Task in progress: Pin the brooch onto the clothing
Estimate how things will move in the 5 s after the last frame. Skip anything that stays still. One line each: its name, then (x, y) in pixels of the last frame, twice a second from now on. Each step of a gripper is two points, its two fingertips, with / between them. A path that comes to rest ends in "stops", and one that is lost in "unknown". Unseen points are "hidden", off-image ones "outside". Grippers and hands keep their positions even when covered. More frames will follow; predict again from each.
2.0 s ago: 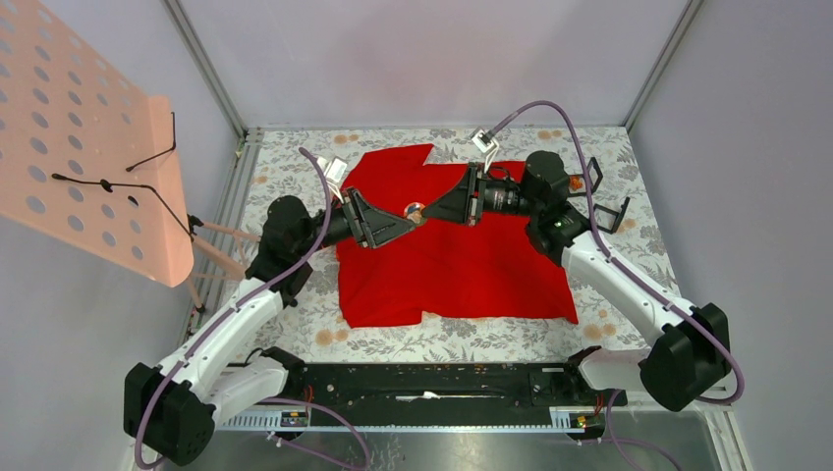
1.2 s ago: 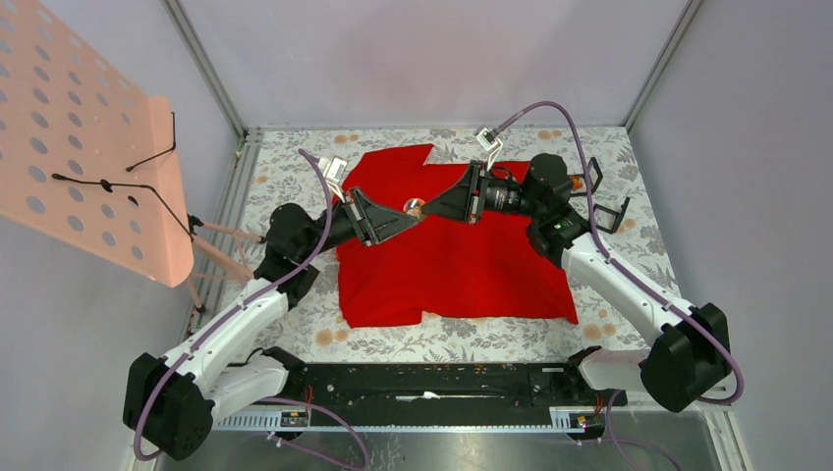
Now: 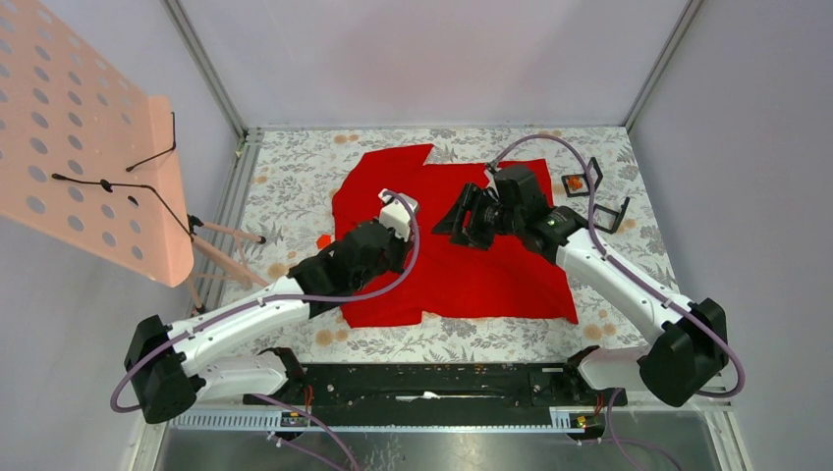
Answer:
round brooch: hidden hidden hidden hidden (431, 232) (441, 214) (433, 224) (433, 229) stops
robot's left gripper: (411, 241)/(412, 241) (414, 245)/(415, 245) (417, 250)/(417, 250) (413, 249)/(418, 252) (392, 246)/(425, 263) (405, 230)/(427, 236) (419, 227)/(425, 230) (423, 229)/(426, 231) stops
robot's right gripper: (433, 230)/(449, 239) (419, 226)/(433, 234) (413, 236)/(423, 240) (417, 241)/(417, 241) (442, 228)/(442, 228) (442, 212)/(442, 212) (437, 222)/(437, 222) (436, 227)/(436, 227) stops

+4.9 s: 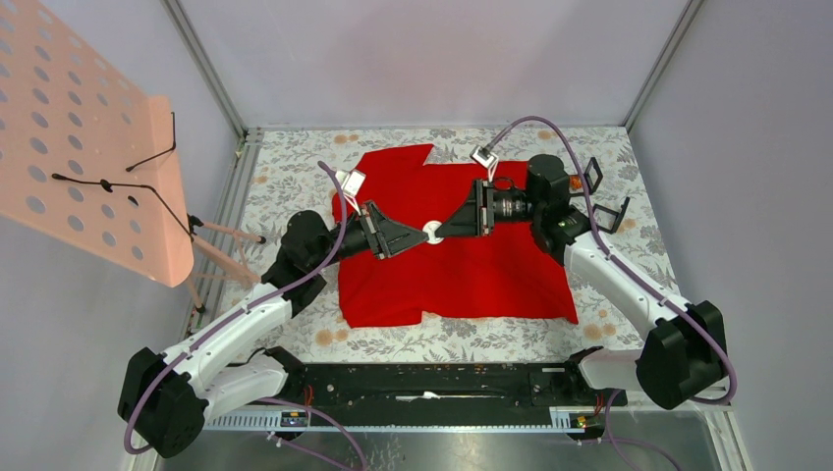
round brooch: (433, 232) (431, 234) (423, 233) (396, 237) (353, 253) (345, 260) (346, 261) (347, 263) (350, 264) (358, 267) (366, 261)
robot's left gripper: (427, 233)/(427, 233) (425, 235)/(426, 235) (423, 234)/(423, 234) (389, 233)/(389, 232) (350, 256)/(350, 256) (342, 262)/(343, 262) (344, 264)/(344, 263) (345, 265)/(345, 265) (350, 268)/(350, 267) (356, 268)/(357, 268) (364, 263)/(365, 263)
robot's right gripper: (435, 233)/(435, 232) (432, 234)/(433, 234) (431, 233)/(437, 232) (450, 239)/(472, 232) (402, 266)/(424, 257) (379, 261)/(400, 253) (389, 257)/(395, 254) stops

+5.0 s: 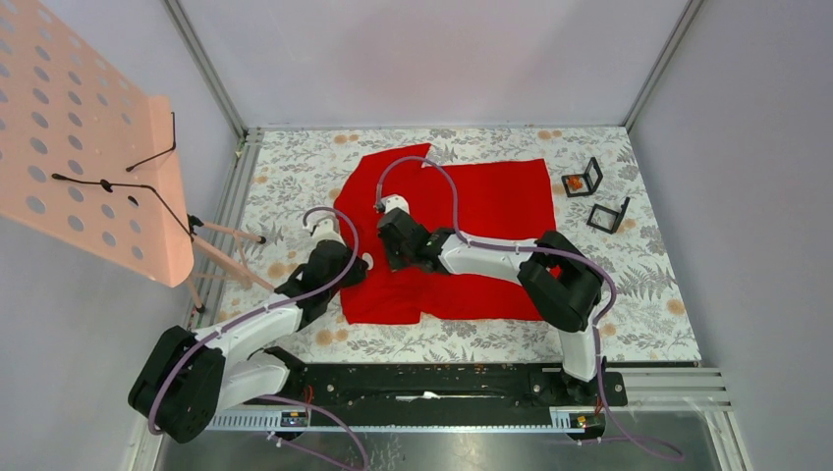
round brooch: (366, 261) (371, 261) (372, 259) (371, 257) (371, 256) (375, 256) (383, 258) (389, 262) (391, 263) (392, 265) (395, 269)
robot's left gripper: (364, 263)/(365, 263) (370, 262)/(370, 262) (373, 260)/(373, 260) (373, 258)/(373, 257) (371, 258)/(372, 258) (374, 257)/(374, 257) (381, 259)/(381, 259) (388, 263)/(388, 263) (389, 265)/(389, 265) (391, 268)/(391, 268) (395, 272)/(395, 272)
robot's right gripper: (391, 258)/(391, 258) (388, 258)/(388, 258) (380, 260)/(380, 260) (382, 267)/(382, 267) (382, 269)/(382, 269) (408, 270)/(423, 266) (404, 269)/(416, 261) (399, 268)/(406, 263) (397, 268)/(401, 265) (397, 271)/(399, 269) (399, 277)/(402, 275)

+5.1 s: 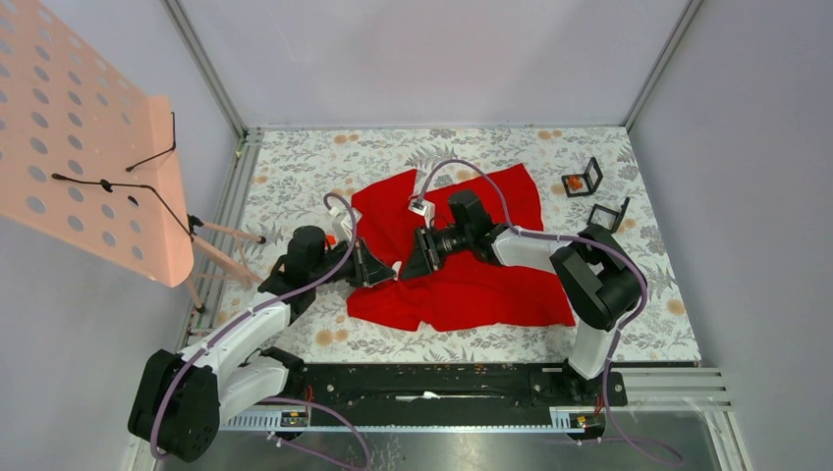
robot's right gripper: (399, 278)/(402, 275) (407, 280)/(412, 269) (409, 269)/(414, 259) (405, 271)/(408, 264) (403, 272)/(406, 266) (398, 271)/(400, 267) (396, 272)/(397, 269) stops

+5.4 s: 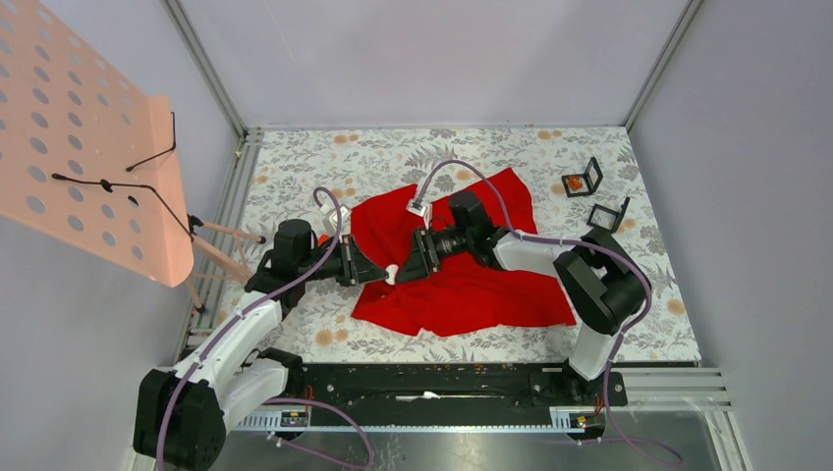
robot's left gripper: (388, 273)/(388, 273) (388, 271)/(388, 271) (389, 270)/(389, 270) (389, 269)/(389, 269) (389, 269)/(389, 269) (389, 271)/(389, 271) (388, 271)/(389, 271) (387, 269)/(387, 269) (385, 268)/(385, 268) (379, 269)/(387, 269) (356, 247)/(379, 251)
robot's right gripper: (396, 280)/(400, 275) (406, 273)/(411, 267) (400, 272)/(403, 267) (397, 274)/(399, 270) (393, 274)/(394, 271) (391, 276)/(392, 275) (390, 277)/(391, 276) (390, 273)/(392, 272) (391, 271)/(392, 271) (400, 265)/(407, 261) (457, 234)/(480, 229)

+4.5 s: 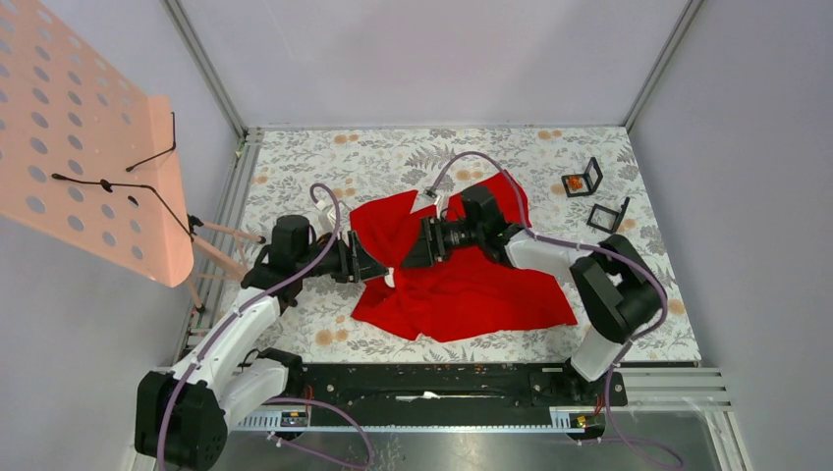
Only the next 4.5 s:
robot's left gripper: (377, 269)/(387, 269) (354, 244)/(379, 248) (340, 230)/(368, 233) (334, 228)/(363, 230) stops
robot's right gripper: (401, 264)/(410, 260) (466, 229)/(490, 224) (534, 194)/(556, 186) (556, 175)/(572, 169) (561, 170)/(573, 164) (566, 176)/(578, 170) (564, 183)/(575, 176) (566, 182)/(575, 176) (568, 182)/(576, 177) (574, 181)/(576, 180)

